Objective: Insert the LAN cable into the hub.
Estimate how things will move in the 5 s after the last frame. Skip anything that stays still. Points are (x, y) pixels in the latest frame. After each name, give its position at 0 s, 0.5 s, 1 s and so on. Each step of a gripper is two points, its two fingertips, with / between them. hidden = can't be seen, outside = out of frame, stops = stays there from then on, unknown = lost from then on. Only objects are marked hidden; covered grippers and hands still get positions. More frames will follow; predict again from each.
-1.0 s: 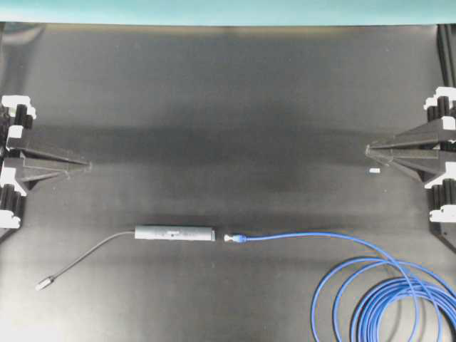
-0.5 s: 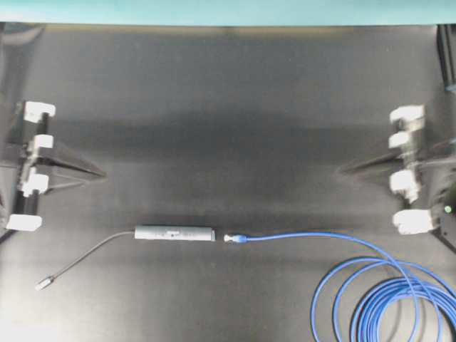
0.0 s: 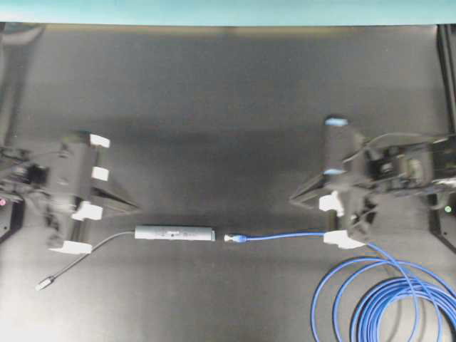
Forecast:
silver USB hub: (175, 233) (175, 233) (175, 233) (175, 233) (175, 231) (168, 228) (156, 221) (157, 223) (158, 224) (169, 224) (173, 224)
robot's left gripper: (148, 203)/(147, 208) (159, 201)/(154, 231) (169, 205)/(164, 244) (171, 209)/(168, 244) (182, 222)/(180, 238) (181, 214)/(180, 230) (169, 211)/(168, 229) (169, 211)/(168, 229) (170, 212)/(169, 230) (182, 214)/(179, 232) (187, 215)/(184, 233)
robot's right gripper: (289, 199)/(289, 193) (273, 205)/(273, 191) (268, 211)/(268, 182) (268, 211)/(269, 182) (273, 212)/(274, 183) (271, 221)/(271, 192) (244, 244)/(243, 215) (241, 254)/(240, 225) (238, 244)/(238, 234) (231, 241)/(231, 230) (227, 239)/(227, 228)

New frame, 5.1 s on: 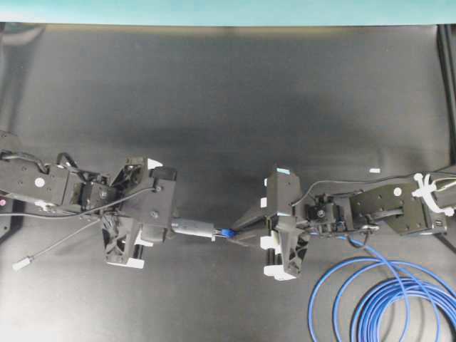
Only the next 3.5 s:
silver USB hub: (174, 224) (175, 224) (177, 225) (180, 225) (182, 225) (178, 226) (182, 225) (188, 224)
robot's left gripper: (188, 215)/(184, 233) (188, 215)/(185, 234) (199, 219)/(195, 237) (198, 218)/(194, 237) (204, 219)/(200, 238) (204, 221)/(200, 239) (208, 220)/(204, 238) (217, 221)/(214, 239)
robot's right gripper: (226, 239)/(226, 228) (226, 239)/(226, 228) (228, 240)/(228, 229) (226, 239)/(227, 228) (226, 240)/(227, 229) (223, 237)/(223, 227) (214, 234)/(215, 223) (212, 230)/(213, 219)

